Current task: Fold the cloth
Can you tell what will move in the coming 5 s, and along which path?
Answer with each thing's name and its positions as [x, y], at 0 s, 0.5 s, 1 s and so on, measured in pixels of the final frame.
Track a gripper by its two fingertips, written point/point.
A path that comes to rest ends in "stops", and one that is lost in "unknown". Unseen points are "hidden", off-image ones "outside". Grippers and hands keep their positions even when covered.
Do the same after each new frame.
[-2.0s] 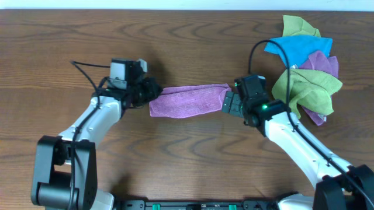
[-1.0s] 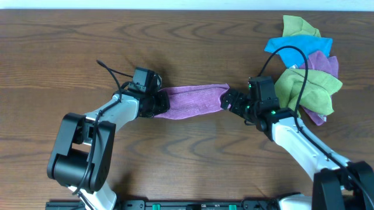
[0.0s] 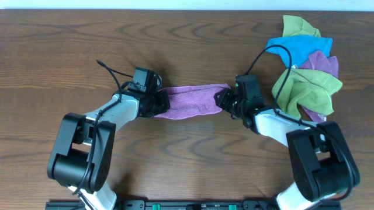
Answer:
purple cloth: [189, 101] [189, 98] [181, 98] [176, 99] [172, 101] [167, 101] stops
robot's left gripper: [170, 106]/[170, 106] [170, 106]/[171, 106] [170, 106]/[171, 106] [170, 102]/[170, 102] [152, 91]/[152, 91] [146, 90]/[147, 90] [136, 88]/[136, 88] [116, 87]/[116, 86] [113, 89]/[121, 84] [119, 92]/[135, 80] [126, 96]/[140, 83]
robot's right gripper: [216, 96]/[220, 98] [215, 85]/[215, 85] [193, 80]/[193, 80] [182, 86]/[182, 86] [176, 92]/[176, 92] [166, 93]/[166, 93] [154, 100]/[164, 97] [140, 110]/[152, 104] [142, 104]/[165, 92] [183, 90]/[210, 81] [239, 119]/[269, 118]

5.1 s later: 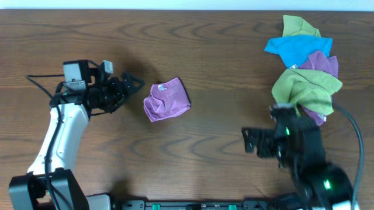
purple cloth: [167, 100] [167, 100] [167, 100] [168, 100] [170, 94] [155, 65] [135, 48] [115, 31] [112, 34] [111, 37] [111, 38]
robot's left gripper: [130, 96]/[144, 84] [138, 117]/[151, 103] [148, 122]/[160, 108] [152, 116]/[164, 102] [161, 108]/[161, 107] [147, 67]/[148, 67] [114, 35]/[115, 34] [109, 32]/[110, 32] [110, 47]/[111, 44] [112, 56]/[116, 46] [105, 59]/[118, 40]
robot's right gripper: [244, 131]/[273, 131] [253, 146]/[280, 151] stops

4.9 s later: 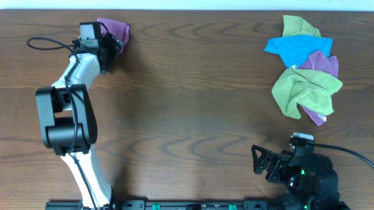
robot's left gripper: [106, 61]/[118, 42] [102, 65]/[118, 48] [103, 75]/[127, 63] [91, 108]/[121, 100] [95, 143]/[124, 138] [100, 153]/[129, 155] [99, 154]/[128, 158] [97, 154]/[126, 157] stops
robot's right gripper: [253, 147]/[280, 152] [253, 147]/[280, 152] [253, 147]/[280, 152] [253, 147]/[280, 152] [253, 147]/[280, 152] [253, 147]/[280, 152] [253, 147]/[280, 152] [253, 147]/[280, 152] [253, 147]/[280, 152] [254, 145]/[281, 150] [259, 137]/[289, 138]

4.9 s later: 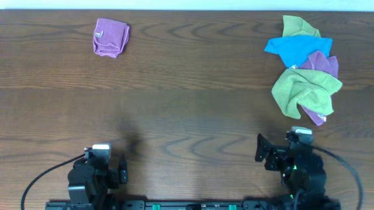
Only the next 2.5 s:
robot's right gripper: [259, 135]/[289, 139] [260, 142]/[290, 142] stops

